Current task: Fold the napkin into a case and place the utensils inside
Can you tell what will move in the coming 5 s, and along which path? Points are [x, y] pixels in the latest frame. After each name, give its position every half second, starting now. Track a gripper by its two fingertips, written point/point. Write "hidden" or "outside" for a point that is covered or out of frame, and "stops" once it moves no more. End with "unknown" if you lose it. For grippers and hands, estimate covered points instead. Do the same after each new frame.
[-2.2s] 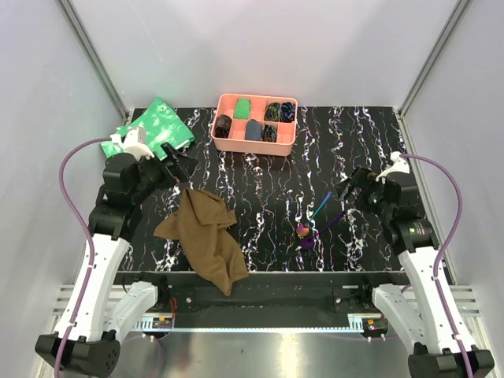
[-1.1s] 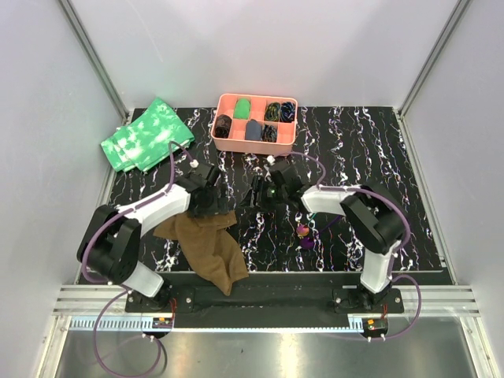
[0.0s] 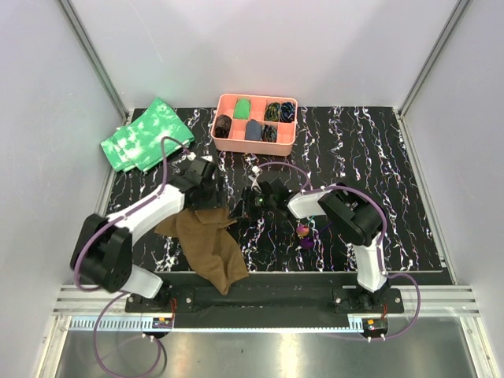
brown napkin: [206, 238] [207, 235] [205, 215] [193, 187] [198, 206] [217, 215] [224, 224] [224, 224] [225, 225] stops
robot's left gripper: [205, 206]/[224, 204] [214, 205]/[214, 205] [168, 165]/[168, 165] [82, 164]/[82, 164] [115, 156]/[115, 156] [148, 181]/[169, 168] [157, 189]/[177, 174] [165, 149]/[187, 143] [182, 173]/[184, 172] [206, 187]/[225, 187] [219, 201]/[226, 202]
robot's right gripper: [230, 218]/[232, 219] [234, 221]/[234, 221] [256, 181]/[256, 181] [282, 152]/[282, 152] [278, 138]/[278, 138] [269, 160]/[281, 161] [275, 186]/[296, 185] [255, 196]/[273, 194] [251, 195]/[268, 193] [260, 199]/[278, 199] [260, 200]/[277, 200]

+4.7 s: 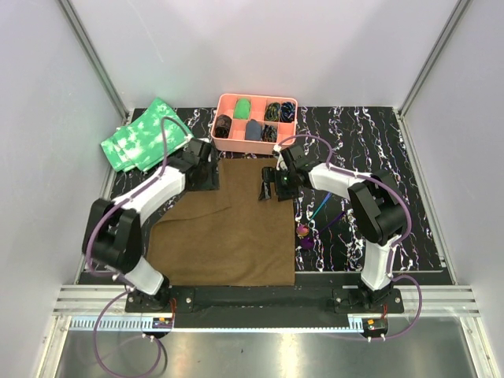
brown napkin: [228, 228] [228, 228] [227, 227] [225, 225] [223, 223] [222, 222] [223, 223] [223, 223] [223, 223] [224, 220] [225, 212]
robot's left gripper: [200, 188]/[216, 187] [224, 204]/[229, 204] [229, 202]/[229, 202] [219, 191]/[220, 192] [191, 176]/[191, 176] [152, 172]/[174, 168] [177, 213]/[195, 202] [185, 211]/[200, 200] [178, 172]/[189, 167] [185, 183]/[194, 177] [181, 174]/[193, 165]
robot's right gripper: [260, 200]/[278, 200] [260, 200]/[276, 200] [259, 200]/[276, 200] [259, 199]/[274, 199] [259, 197]/[271, 198] [263, 202]/[280, 203] [278, 213]/[301, 214] [286, 216]/[307, 217] [284, 177]/[295, 177] [278, 183]/[284, 183] [278, 170]/[290, 171]

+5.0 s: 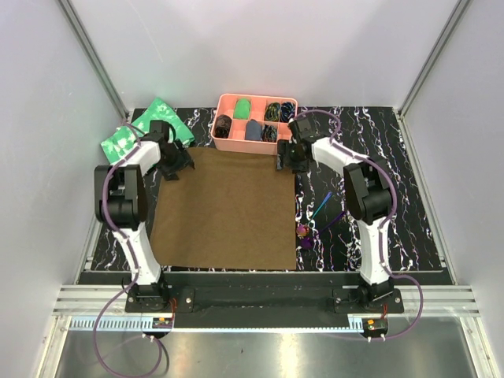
brown napkin: [225, 211] [225, 211] [225, 211] [225, 211] [225, 211] [226, 210] [225, 211] [223, 208] [225, 196] stops
robot's left gripper: [179, 177]/[192, 167] [147, 227]/[157, 215] [144, 256]/[147, 249] [144, 260]/[148, 251] [148, 251]/[148, 251] [147, 246]/[147, 246] [147, 242]/[150, 237] [170, 233]/[172, 230] [166, 212]/[170, 206] [143, 242]/[147, 236] [145, 240]/[149, 234]
robot's right gripper: [277, 171]/[292, 172] [278, 205]/[301, 209] [277, 213]/[299, 217] [275, 211]/[297, 215] [277, 215]/[298, 219] [284, 237]/[304, 243] [276, 225]/[294, 229] [264, 216]/[274, 218] [268, 202]/[281, 203] [271, 194]/[287, 196] [273, 205]/[289, 207]

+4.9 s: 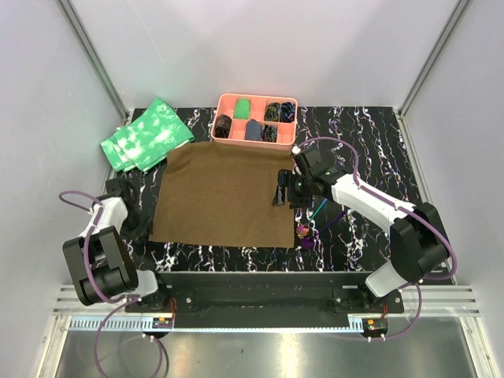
brown napkin: [225, 196] [225, 197] [225, 199] [225, 200] [224, 200] [224, 201] [224, 201] [223, 199] [221, 200] [220, 204] [212, 216]
robot's left gripper: [145, 240]/[149, 234] [146, 242]/[152, 233] [149, 237]/[149, 237] [145, 230]/[145, 230] [146, 233]/[146, 233] [145, 232]/[145, 232] [145, 232]/[145, 232] [143, 227]/[143, 227] [125, 205]/[125, 205] [121, 213]/[121, 213] [51, 172]/[51, 172]
robot's right gripper: [273, 205]/[289, 207] [273, 206]/[289, 208] [276, 220]/[294, 224] [284, 229]/[296, 235] [284, 244]/[296, 249] [286, 248]/[295, 252] [287, 249]/[290, 251] [285, 241]/[285, 241] [285, 222]/[285, 222] [296, 237]/[296, 237] [316, 214]/[316, 214]

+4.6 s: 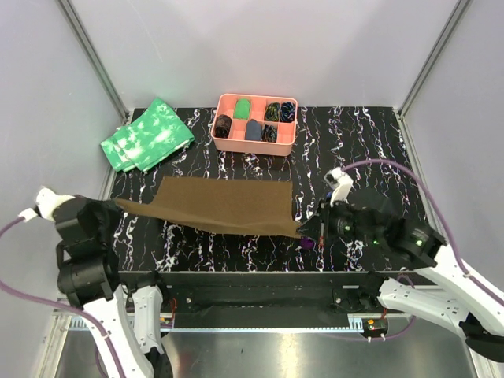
brown napkin: [220, 206] [209, 220] [202, 230] [212, 222] [220, 214] [219, 203] [224, 198] [224, 207] [224, 210] stops
robot's left gripper: [110, 200]/[110, 200] [34, 177]/[34, 177] [91, 156]/[91, 156] [133, 157]/[133, 157] [143, 153]/[143, 153] [143, 140]/[143, 140] [149, 152]/[149, 152] [148, 206]/[148, 206] [148, 220]/[148, 220] [147, 231]/[147, 231] [148, 234]/[148, 234]
robot's right gripper: [298, 229]/[298, 229] [334, 211]/[334, 211] [305, 175]/[305, 175] [290, 154]/[290, 154] [286, 145]/[286, 145] [284, 137]/[284, 137] [285, 149]/[285, 149] [294, 189]/[294, 189] [291, 213]/[291, 213] [293, 224]/[293, 224] [292, 229]/[292, 229]

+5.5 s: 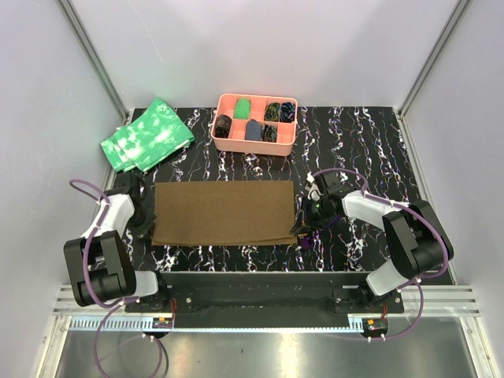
robot's left gripper: [149, 236]/[149, 236] [150, 238]/[150, 238] [150, 238]/[150, 238] [144, 243]/[152, 234] [166, 213]/[167, 212] [167, 231]/[167, 231] [177, 191]/[178, 190] [203, 179]/[203, 179] [188, 184]/[188, 184] [202, 166]/[203, 165] [202, 178]/[202, 178]
robot's right gripper: [292, 233]/[292, 233] [293, 236]/[293, 236] [294, 237]/[294, 237] [294, 237]/[294, 238] [287, 225]/[299, 226] [286, 242]/[290, 243] [259, 200]/[272, 202] [252, 185]/[255, 186] [269, 186]/[272, 187] [267, 179]/[272, 181] [280, 187]/[284, 189]

